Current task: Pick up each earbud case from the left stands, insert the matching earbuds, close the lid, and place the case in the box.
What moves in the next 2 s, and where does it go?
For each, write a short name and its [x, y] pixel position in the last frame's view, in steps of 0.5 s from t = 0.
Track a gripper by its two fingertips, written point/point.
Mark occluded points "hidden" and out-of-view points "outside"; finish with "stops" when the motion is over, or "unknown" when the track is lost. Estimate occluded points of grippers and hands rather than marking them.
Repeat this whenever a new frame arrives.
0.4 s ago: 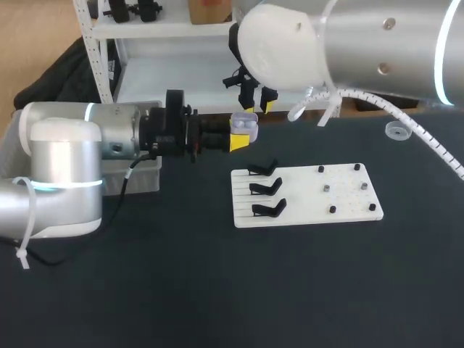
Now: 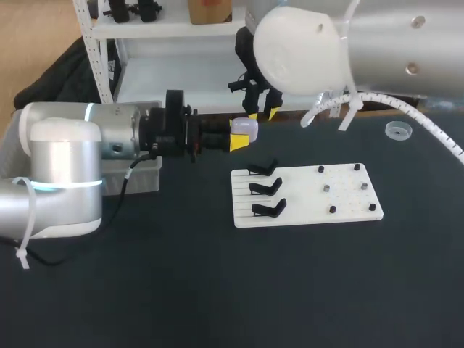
lavender earbud case: [244, 130] [233, 118] [169, 105] [149, 130] [129, 155]
robot's left gripper: [248, 131]/[248, 138] [236, 119]/[237, 126] [173, 101]/[174, 108] [115, 121]/[116, 128] [115, 143]/[116, 149]
robot's right gripper: [255, 120]/[267, 116] [278, 114]/[308, 112] [287, 130]/[330, 129] stops

